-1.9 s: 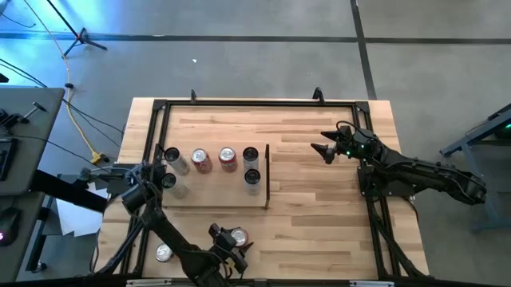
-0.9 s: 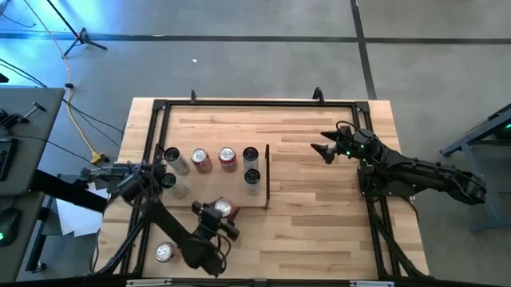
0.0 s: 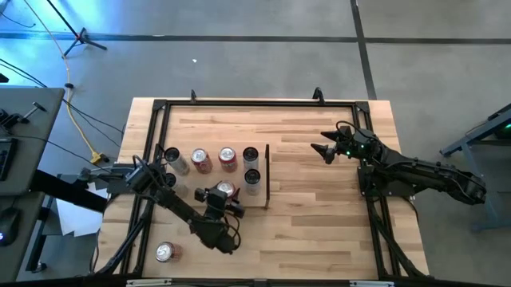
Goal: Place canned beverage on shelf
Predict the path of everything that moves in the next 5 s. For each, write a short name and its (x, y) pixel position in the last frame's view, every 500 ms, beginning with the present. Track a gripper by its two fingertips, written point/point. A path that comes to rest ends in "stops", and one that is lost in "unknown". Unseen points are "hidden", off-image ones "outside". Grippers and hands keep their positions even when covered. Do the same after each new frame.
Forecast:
robot's left gripper: (223, 182)/(236, 187) (223, 179)/(237, 184) (221, 179)/(235, 184) (222, 177)/(237, 181) (222, 179)/(239, 185) (221, 189)/(237, 198) (222, 193)/(237, 203) (215, 194)/(232, 205) (218, 181)/(233, 194) (222, 178)/(235, 192) (224, 176)/(237, 189)

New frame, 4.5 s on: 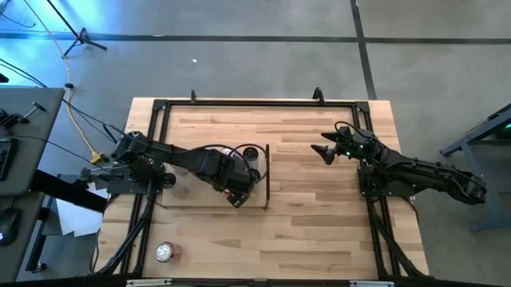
robot's left gripper: (222, 178)/(235, 192) (224, 176)/(237, 189) (224, 178)/(235, 189) (225, 179)/(234, 188) (224, 178)/(229, 187) (226, 175)/(226, 185) (228, 176)/(225, 186) (226, 175)/(224, 185) (227, 172)/(223, 186) (227, 172)/(224, 188) (222, 173)/(220, 191)

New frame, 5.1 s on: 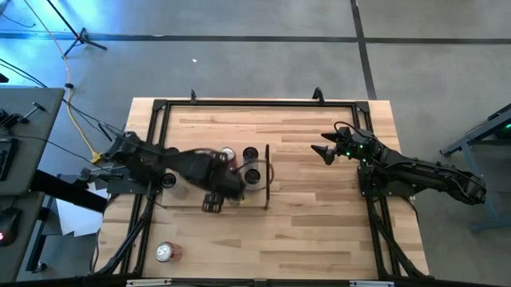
robot's left gripper: (223, 174)/(220, 192) (202, 219)/(207, 238) (165, 245)/(171, 264) (156, 242)/(164, 259) (158, 243)/(166, 260) (156, 245)/(165, 262) (163, 245)/(170, 262) (172, 240)/(177, 256) (182, 225)/(186, 240) (194, 211)/(198, 225) (200, 213)/(204, 226)

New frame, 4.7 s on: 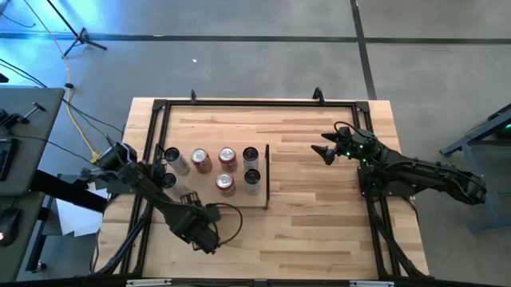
red soda can: hidden hidden hidden hidden hidden (209, 228) (209, 228) (210, 227) (212, 223) (215, 219) (219, 217)
robot's left gripper: (198, 211)/(202, 225) (200, 214)/(205, 228) (199, 217)/(208, 235) (193, 248)/(207, 263) (204, 251)/(219, 262) (206, 247)/(224, 256) (205, 245)/(223, 253) (205, 238)/(223, 244) (204, 229)/(222, 236) (206, 222)/(223, 229) (212, 214)/(228, 224)

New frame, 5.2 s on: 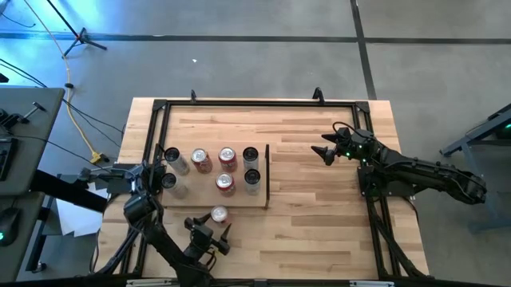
robot's left gripper: (213, 212)/(229, 223) (217, 212)/(233, 224) (219, 205)/(235, 217) (220, 203)/(236, 213) (222, 208)/(235, 216) (224, 213)/(236, 220) (223, 216)/(235, 224) (218, 214)/(231, 221) (213, 211)/(227, 217) (213, 205)/(226, 212) (208, 202)/(221, 207)

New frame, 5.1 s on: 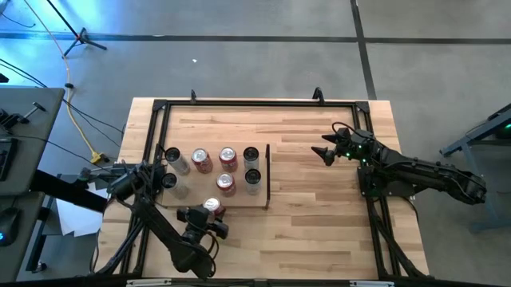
red soda can: (214, 208) (212, 203) (211, 199) (210, 197) (210, 196) (211, 197) (210, 197) (209, 196) (207, 195) stops
robot's left gripper: (208, 202)/(221, 207) (205, 201)/(219, 205) (203, 195)/(218, 198) (204, 193)/(219, 196) (204, 193)/(218, 196) (204, 190)/(220, 194) (203, 191)/(219, 194) (201, 191)/(217, 193) (199, 191)/(215, 191) stops

